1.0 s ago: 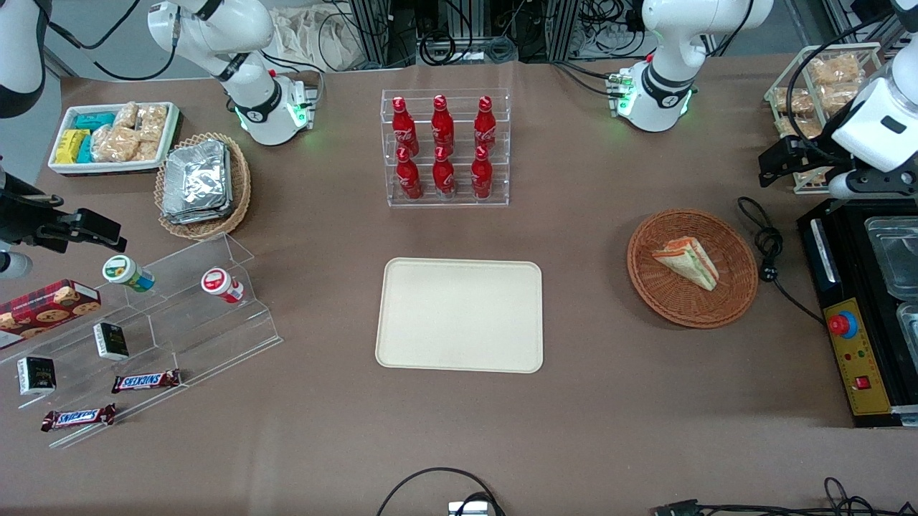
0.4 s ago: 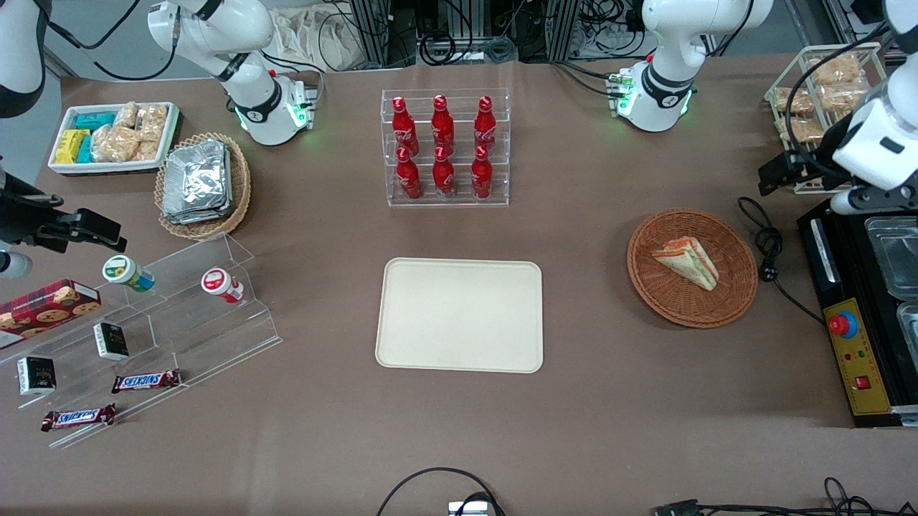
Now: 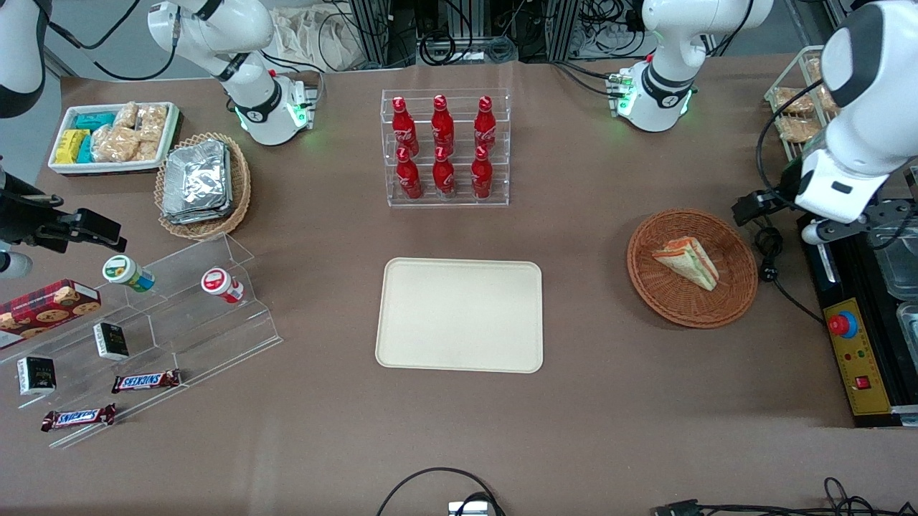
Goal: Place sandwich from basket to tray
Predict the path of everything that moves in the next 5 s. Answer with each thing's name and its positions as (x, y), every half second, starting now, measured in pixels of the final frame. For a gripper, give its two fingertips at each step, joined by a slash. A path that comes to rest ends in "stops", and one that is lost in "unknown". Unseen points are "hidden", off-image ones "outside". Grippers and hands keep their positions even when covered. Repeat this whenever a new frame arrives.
wrapped triangular sandwich: (688, 261) (688, 261) (688, 261) (688, 261) (688, 261) (687, 262) (680, 265) (659, 272) (616, 285) (567, 295) (532, 305)
gripper: (739, 221)/(787, 206) (714, 236)/(750, 214) (701, 248)/(728, 225) (690, 259)/(712, 236) (684, 265)/(703, 242) (686, 262)/(694, 252) (678, 261)/(686, 255) (658, 260)/(665, 257) (611, 271)/(620, 269) (561, 278)/(570, 279) (526, 291)/(534, 293)

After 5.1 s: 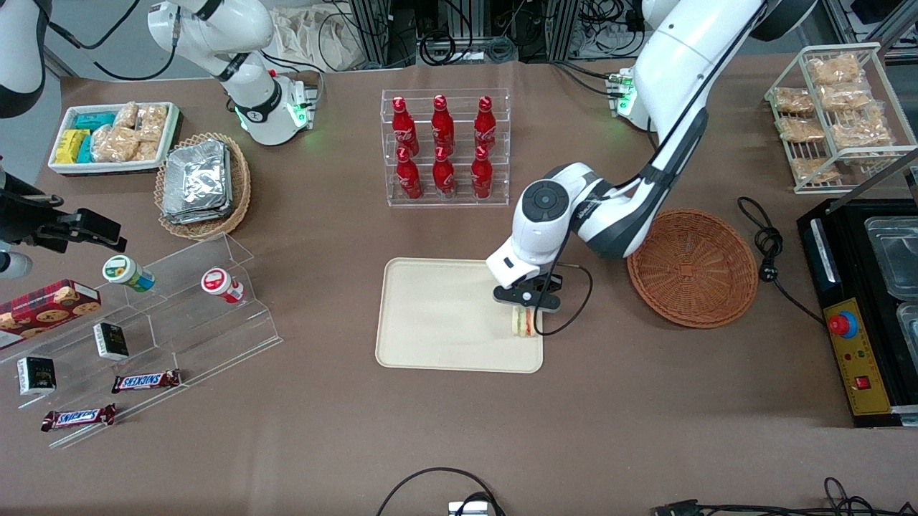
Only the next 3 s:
gripper: (522, 294)/(530, 295) (515, 296)/(522, 297) (512, 294)/(519, 295) (499, 296)/(530, 299) (555, 324)/(599, 313) (632, 314)/(680, 301) (714, 260)/(771, 257)

